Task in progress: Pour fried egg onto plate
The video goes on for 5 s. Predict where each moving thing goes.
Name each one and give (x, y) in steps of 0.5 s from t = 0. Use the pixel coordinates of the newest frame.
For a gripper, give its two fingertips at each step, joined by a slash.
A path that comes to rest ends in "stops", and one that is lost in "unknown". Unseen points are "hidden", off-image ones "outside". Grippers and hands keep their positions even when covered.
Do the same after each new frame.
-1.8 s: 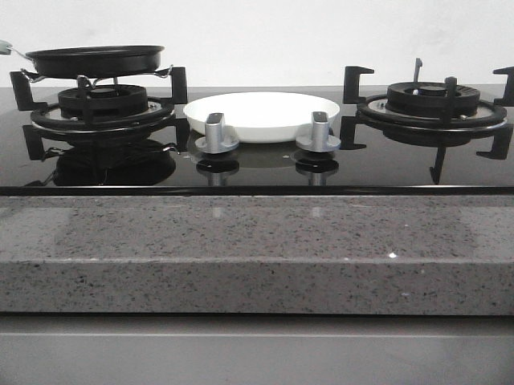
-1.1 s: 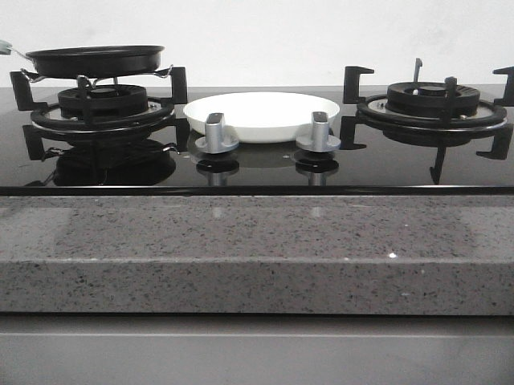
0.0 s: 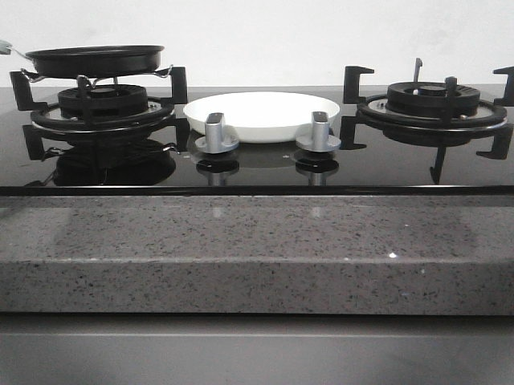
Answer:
white plate: (262, 116) (262, 116) (262, 116) (262, 116) (262, 116) (262, 116) (262, 116) (261, 115) (258, 108) (249, 88) (245, 77)
robot's right gripper: outside outside outside outside (405, 5)/(440, 10) (352, 56)/(380, 62) (334, 92)/(358, 98) (328, 107)/(346, 112) (330, 99)/(332, 99) outside (351, 78)/(353, 79)

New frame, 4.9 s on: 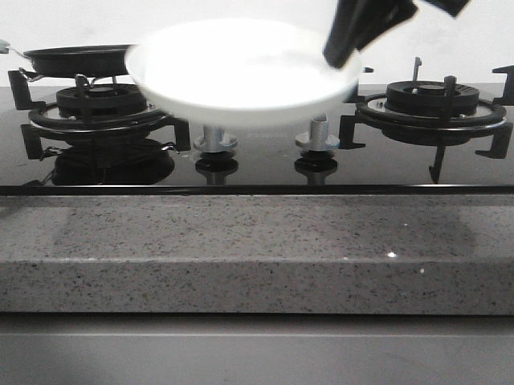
white plate: (243, 73) (251, 90) (259, 107) (263, 117) stops
black frying pan: (94, 61) (94, 61) (94, 61) (94, 61) (94, 61) (94, 61) (96, 59) (110, 41) (160, 26) (210, 10) (231, 6)
fried egg: hidden hidden hidden hidden hidden hidden hidden hidden hidden (238, 11) (255, 49)
robot's right gripper: (342, 55)/(344, 56) (353, 86)/(355, 87) stops

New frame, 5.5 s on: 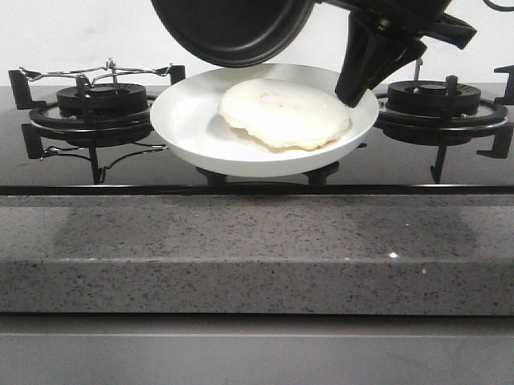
white plate: (264, 120) (264, 120) (264, 120) (264, 120) (264, 120) (264, 120) (264, 120) (264, 120) (264, 120) (263, 73) (262, 54)
black frying pan: (232, 10) (123, 8) (97, 20) (91, 47) (90, 57) (91, 60) stops
fried egg: (284, 114) (284, 114) (284, 114) (284, 114) (284, 114) (284, 114) (284, 114) (284, 114) (284, 114) (279, 68) (274, 50)
robot's right gripper: (354, 90)/(356, 90) (354, 90)/(356, 90) (354, 90)/(356, 90) (354, 90)/(356, 90) (354, 90)/(356, 90) (354, 90)/(356, 90) (354, 90)/(356, 90) (354, 90)/(356, 90) (354, 90)/(356, 90) (346, 27)/(348, 28) (337, 62)/(339, 63)

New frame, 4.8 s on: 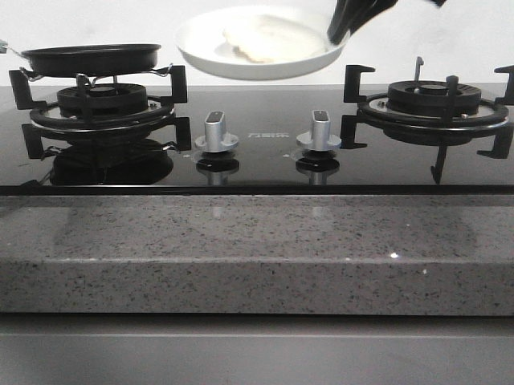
white plate: (262, 43) (262, 74) (262, 105) (263, 117) stops
fried egg: (275, 39) (273, 69) (270, 100) (269, 111) stops
robot's right gripper: (343, 31)/(345, 31) (339, 102)/(343, 104) (339, 36)/(364, 44) outside outside outside outside outside stops

